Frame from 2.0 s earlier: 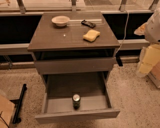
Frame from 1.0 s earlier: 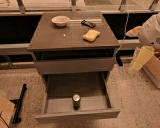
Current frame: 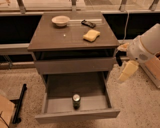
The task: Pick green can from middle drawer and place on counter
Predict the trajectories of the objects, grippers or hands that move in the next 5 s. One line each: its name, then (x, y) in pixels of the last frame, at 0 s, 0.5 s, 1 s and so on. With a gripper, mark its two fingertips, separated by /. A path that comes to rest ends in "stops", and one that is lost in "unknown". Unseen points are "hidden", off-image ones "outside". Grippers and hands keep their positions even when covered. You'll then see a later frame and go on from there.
robot gripper: (119, 81)/(118, 48) (108, 88)/(110, 60) (103, 90)/(106, 64) (99, 92)/(103, 68) (92, 96)/(97, 74) (86, 99)/(89, 79) (84, 102)/(87, 82) (81, 103)/(85, 84) (78, 105)/(82, 87) (75, 106)/(80, 90) (72, 105)/(76, 93)

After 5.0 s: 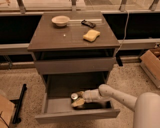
green can: (75, 100) (74, 99) (74, 98) (78, 97) (84, 90) (88, 74) (88, 51) (86, 45) (86, 40) (87, 36) (83, 32)
robot gripper: (72, 105)/(76, 93) (71, 102)/(75, 94) (72, 100)/(76, 93) (76, 100)/(80, 91) (81, 93)/(86, 82) (85, 78)/(89, 66) (84, 55)/(88, 42) (82, 49)/(86, 35) (83, 44)/(87, 32) (83, 40)/(88, 29) (79, 35)/(84, 25)

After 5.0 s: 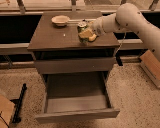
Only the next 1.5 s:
green can: (83, 32) (78, 33) (75, 33) (75, 33)
robot gripper: (79, 35)/(84, 25) (74, 35)/(79, 27) (71, 34)/(77, 26) (71, 37)/(78, 27)

